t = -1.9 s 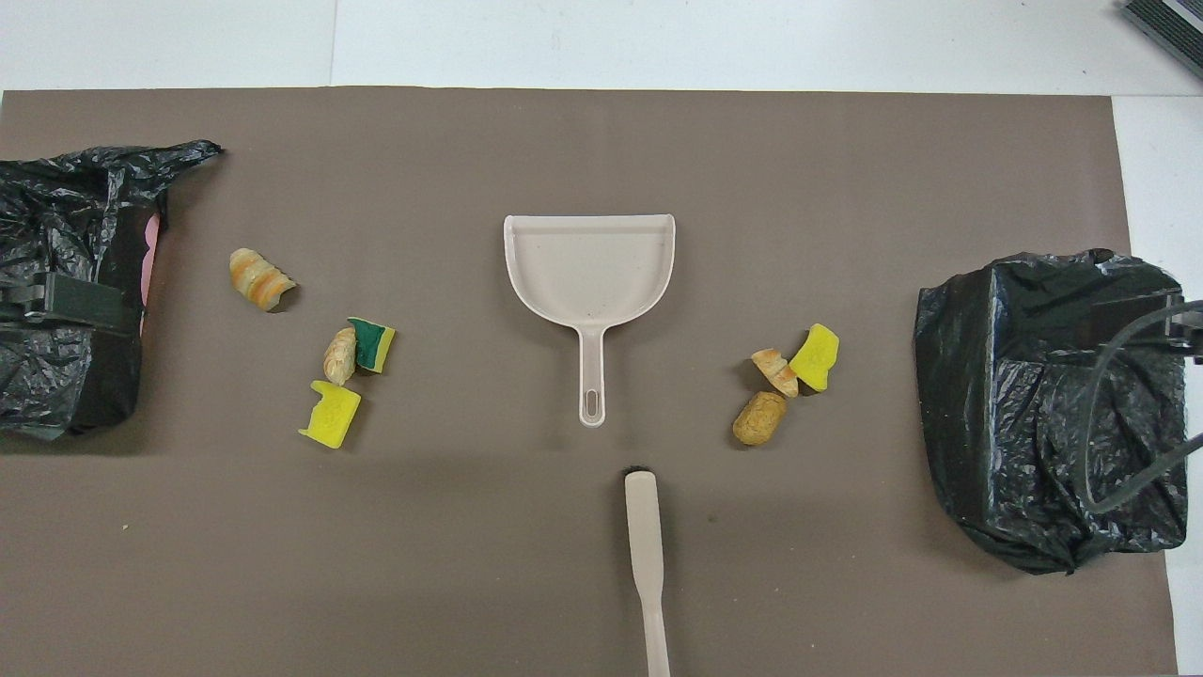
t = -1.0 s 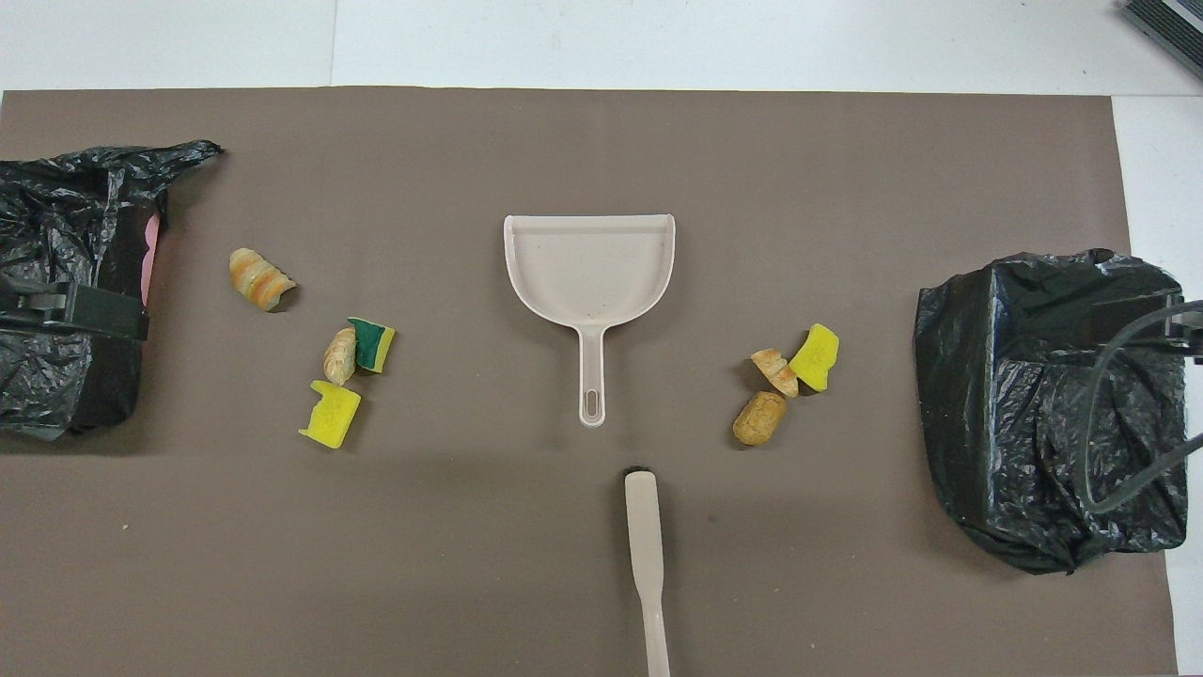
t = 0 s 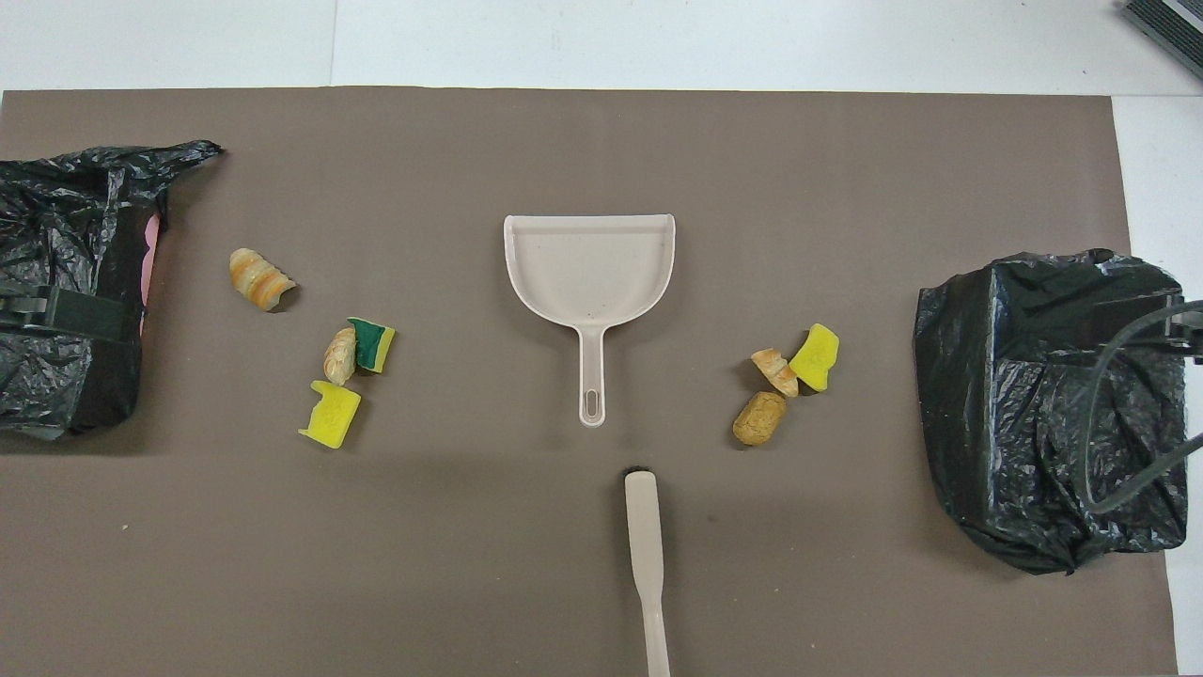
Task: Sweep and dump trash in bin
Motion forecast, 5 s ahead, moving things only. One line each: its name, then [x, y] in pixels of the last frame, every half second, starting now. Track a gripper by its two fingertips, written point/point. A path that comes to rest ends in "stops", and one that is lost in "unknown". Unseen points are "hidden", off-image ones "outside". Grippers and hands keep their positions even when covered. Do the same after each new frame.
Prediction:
robot's left gripper: [117, 327]/[8, 321] [127, 325]/[19, 317] [262, 314]/[168, 297] [449, 383]/[367, 358] [562, 483]/[484, 456] [643, 594]/[571, 568] [681, 642]/[611, 623] [682, 628]/[625, 617] [671, 629]/[634, 624] [657, 630]/[637, 628] [633, 632]/[611, 630]

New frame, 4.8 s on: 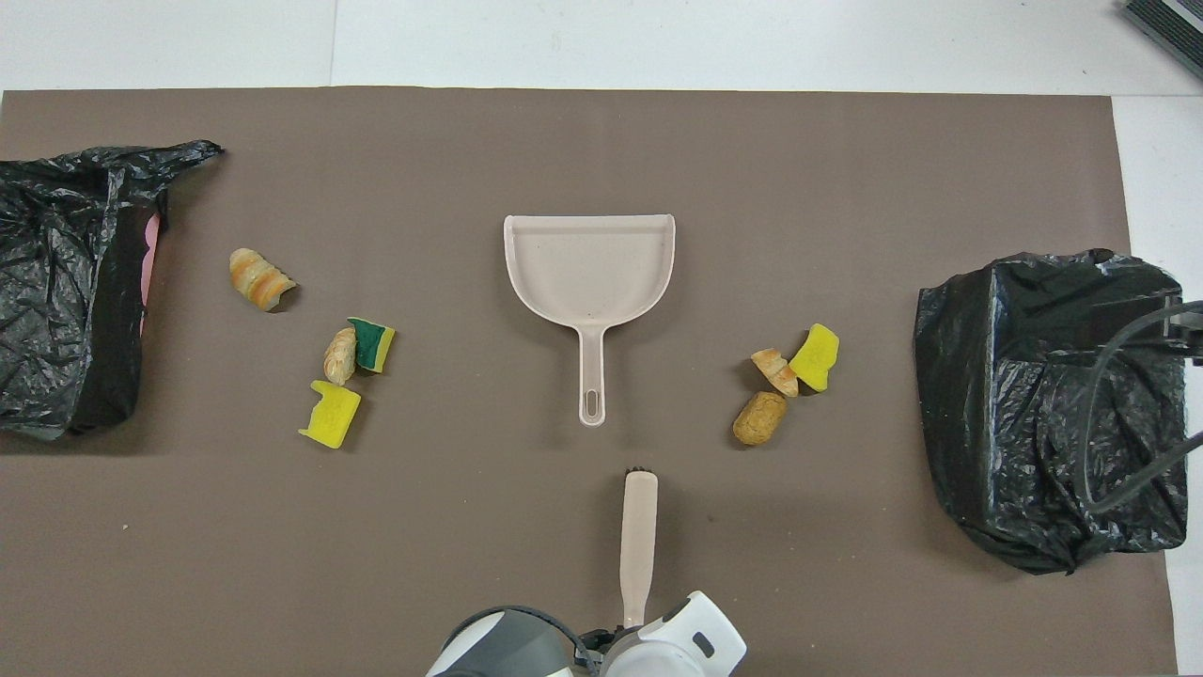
beige hand brush: [635, 572] [615, 555] [544, 487] [399, 393] [261, 307] [195, 265] [200, 277] [263, 316] [250, 314] [180, 292] [185, 307]
beige dustpan: [590, 286] [590, 286] [590, 286] [590, 286] [590, 286] [590, 286] [590, 285] [590, 275] [596, 276] [596, 341] [568, 413]
robot's left gripper: [644, 635]/[623, 633] [622, 617]/[600, 615] [566, 546]/[543, 545] [402, 434]/[379, 434] [243, 345]/[220, 342] [176, 305]/[153, 300] [181, 315]/[160, 308] [260, 374]/[241, 365] [228, 350]/[208, 341] [151, 326]/[129, 319] [168, 349]/[149, 342]
robot's right gripper: [1199, 350]/[1087, 336] [1199, 350]/[1086, 336] [1187, 350]/[1075, 338] [1027, 323]/[929, 320] [767, 315]/[686, 305] [641, 346]/[570, 338] [633, 378]/[567, 377] [613, 378]/[590, 379] [686, 346]/[664, 357] [716, 387]/[706, 410] [685, 419]/[681, 444]

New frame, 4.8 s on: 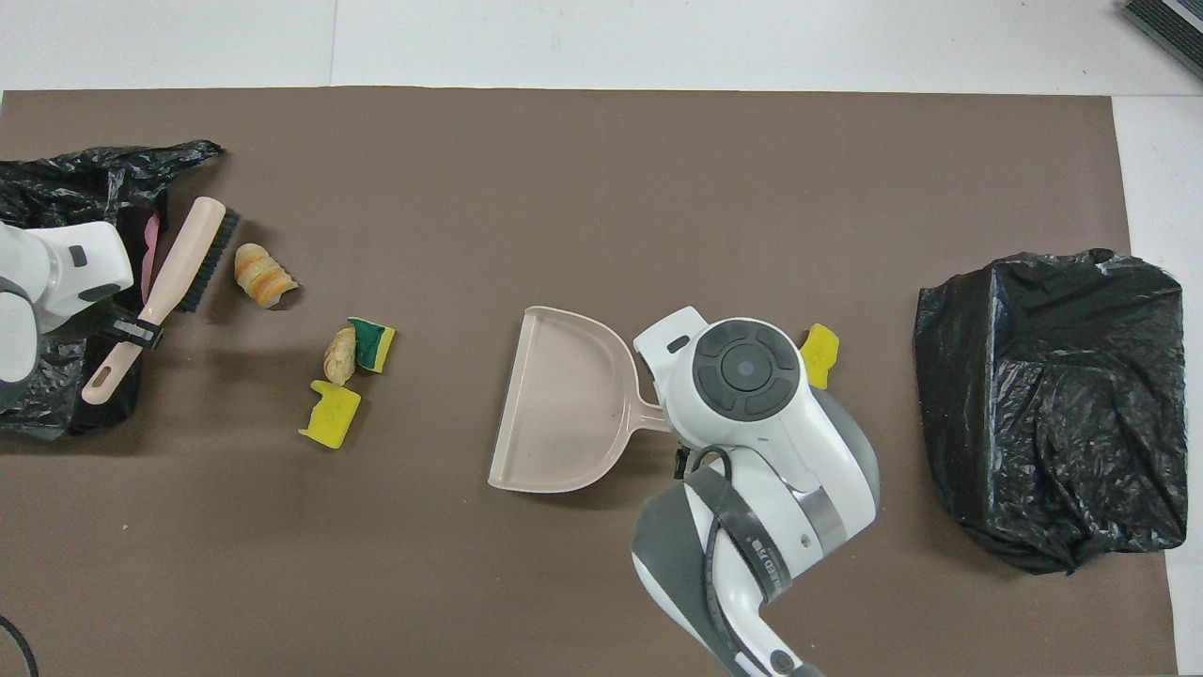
beige hand brush: [163, 293] [243, 339] [344, 388] [292, 396] [302, 459] [394, 478] [458, 455] [468, 425] [367, 351] [389, 356] [464, 411]
striped croissant piece: [263, 275] [317, 304] [408, 351] [410, 352] [410, 352] [425, 344] [440, 335] [444, 333] [444, 333] [460, 340] [532, 370]
pale bread chunk: [340, 354] [357, 367] [398, 400] [398, 401] [398, 401] [442, 386] [504, 361] [542, 351] [539, 354] [545, 359] [570, 388]
green and yellow sponge piece: [372, 344] [395, 360] [448, 396] [449, 397] [449, 397] [483, 381] [539, 360] [579, 350] [579, 352] [584, 358] [604, 389]
notched yellow sponge piece: [331, 414] [339, 421] [359, 440] [359, 440] [365, 440] [437, 426] [519, 412] [579, 412] [579, 414] [578, 420] [569, 451]
robot's left gripper: [146, 334]/[126, 327] [235, 383]/[218, 375] [338, 430]/[319, 424] [282, 423]/[260, 422] [298, 515]/[277, 517] [402, 517]/[382, 519] [526, 519]/[506, 518] [474, 468]/[452, 468] [345, 379]/[324, 377] [381, 399]/[362, 394] [474, 469]/[456, 461]

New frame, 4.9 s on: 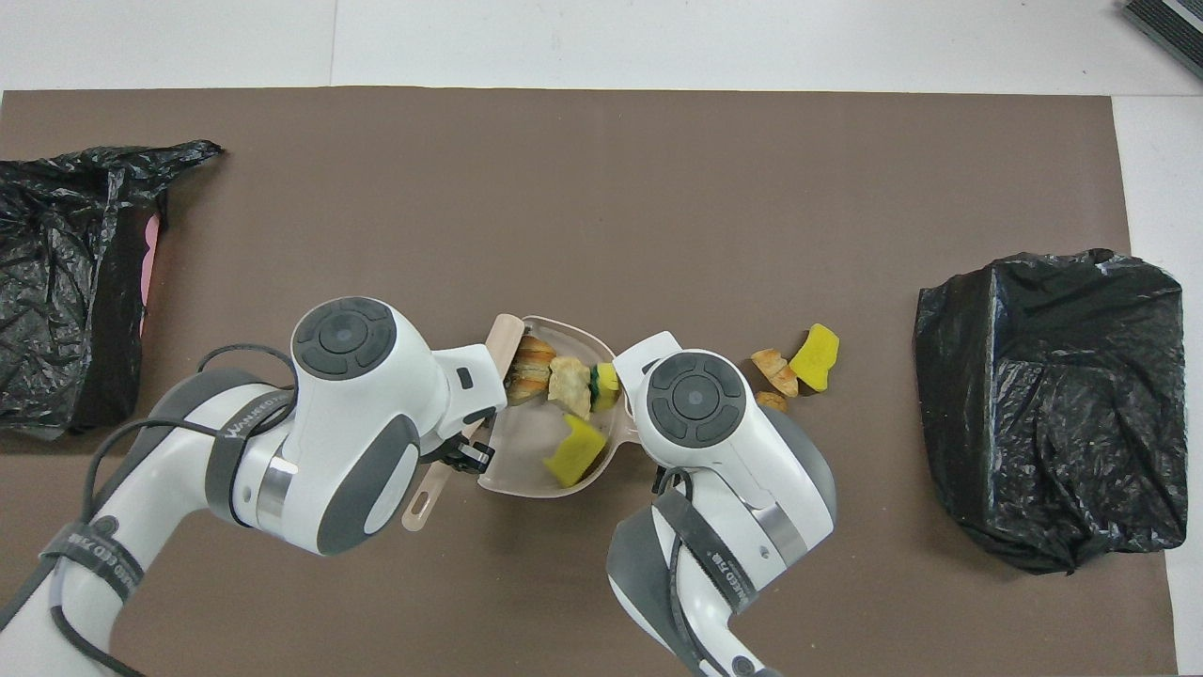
beige hand brush: [468, 414] [446, 396] [415, 382] [415, 406] [461, 485] [503, 542] [508, 551] stops
beige dustpan: [568, 412] [566, 411] [598, 387] [717, 323] [909, 319] [1111, 363] [1189, 421] [1156, 422] [1161, 426] [1196, 429] [1196, 432]
striped croissant piece: [530, 369] [543, 377] [583, 357] [697, 286] [874, 281] [1069, 323] [1129, 381] [1013, 376] stops
pale bread chunk: [570, 384] [571, 407] [602, 401] [715, 338] [902, 337] [1106, 379] [1169, 429] [1056, 409] [1048, 415] stops
green and yellow sponge piece: [603, 384] [605, 413] [637, 412] [755, 358] [948, 355] [1143, 403] hidden [1106, 405] [1097, 408] [1098, 410] [1098, 432]
notched yellow sponge piece: [575, 449] [543, 459] [549, 442] [648, 376] [834, 375] [1041, 423] [1131, 483] [1075, 482] [1066, 490] stops
robot's left gripper: [459, 457]/[441, 449] [479, 472]/[460, 465] [391, 413]/[371, 410] [398, 427]/[377, 429] [495, 524]/[474, 527] [530, 590]/[510, 594] [541, 560]/[485, 574] [462, 416]/[387, 433] [340, 340]/[261, 347] [217, 331]/[123, 333] [175, 334]/[73, 332]
robot's right gripper: [681, 428]/[675, 451] [681, 428]/[675, 451] [691, 422]/[683, 446] [828, 375]/[813, 400] [1062, 372]/[1047, 399] outside outside outside outside outside outside

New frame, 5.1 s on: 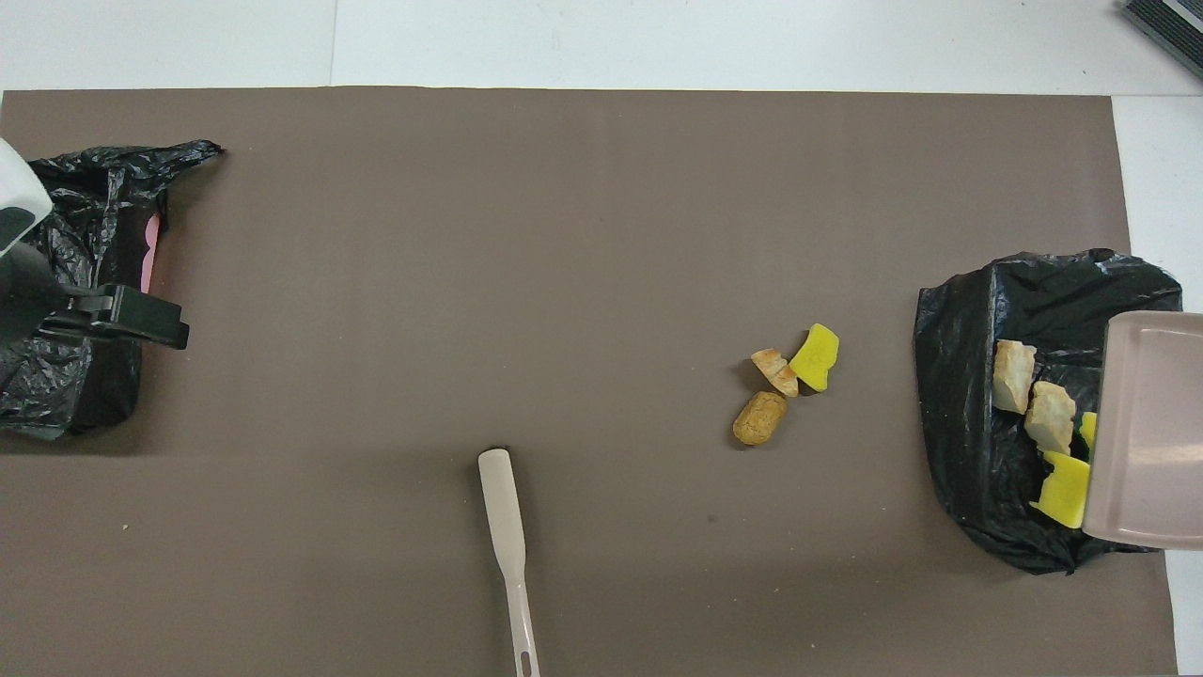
beige dustpan: [1196, 433] [1019, 365] [820, 308] [638, 273] [566, 256] [556, 256] [558, 265] stops
robot's right gripper: outside outside/[1196, 479] [901, 426]/[868, 436] [650, 372]/[621, 374] [581, 359]/[556, 361] [573, 350]/[549, 350] [580, 357]/[554, 358] [614, 346]/[544, 346] [600, 421]/[519, 430] [549, 555]/[473, 572] [559, 607]/[487, 627]

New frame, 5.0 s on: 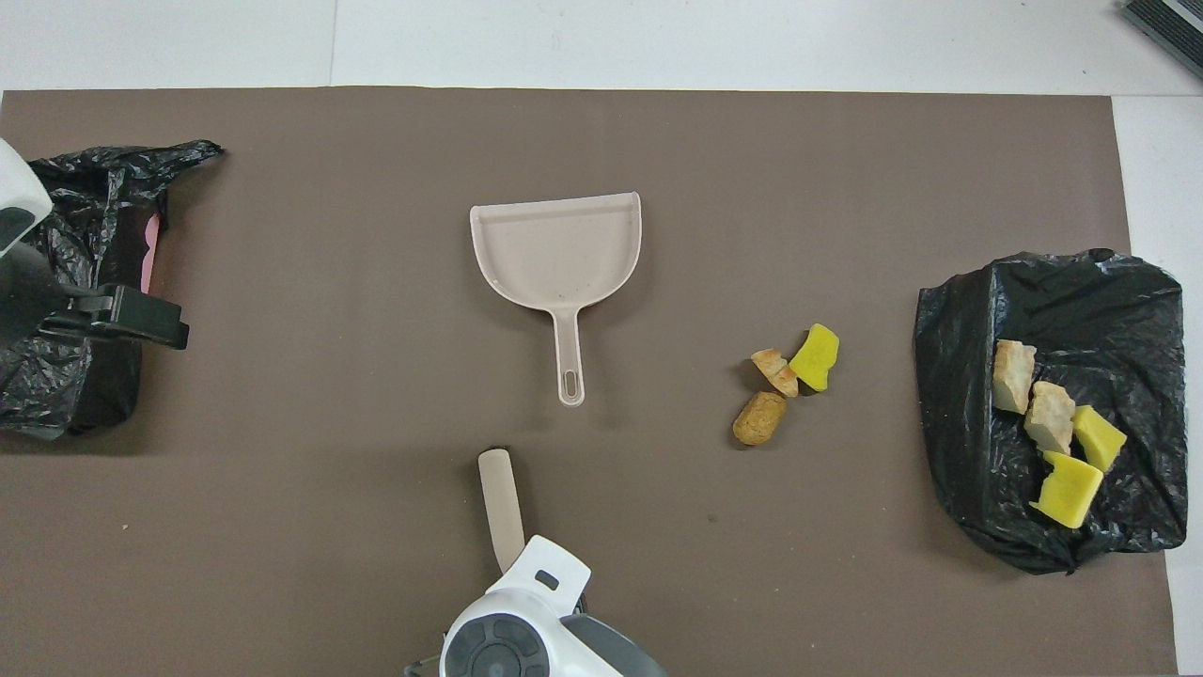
beige hand brush: [508, 551] [508, 551] [506, 549] [558, 536] [710, 480] [836, 421] [875, 390] [827, 406] [809, 411] stops
small yellow sponge piece: [814, 355] [814, 355] [814, 355] [814, 355] [814, 355] [814, 355] [814, 355] [787, 366] [774, 370] stops
small crusty bread piece: [774, 370] [774, 370] [774, 370] [774, 370] [774, 370] [774, 370] [774, 370] [752, 372] [740, 372] stops
robot's left gripper: [175, 334]/[73, 332] [175, 334]/[73, 332] [175, 334]/[73, 332] [175, 334]/[73, 332] [175, 334]/[73, 332] [175, 336]/[72, 333] [260, 324]/[162, 311] [420, 315]/[334, 297] [555, 327]/[480, 319] [608, 356]/[537, 351] [597, 351]/[546, 351]
robot's right gripper: [560, 606]/[487, 626] [553, 616]/[500, 631] [534, 612]/[514, 618] [581, 607]/[559, 610] [726, 608]/[701, 612] [897, 470]/[873, 472] [903, 448]/[881, 451] [851, 463]/[830, 465] [831, 468]/[810, 470] stops

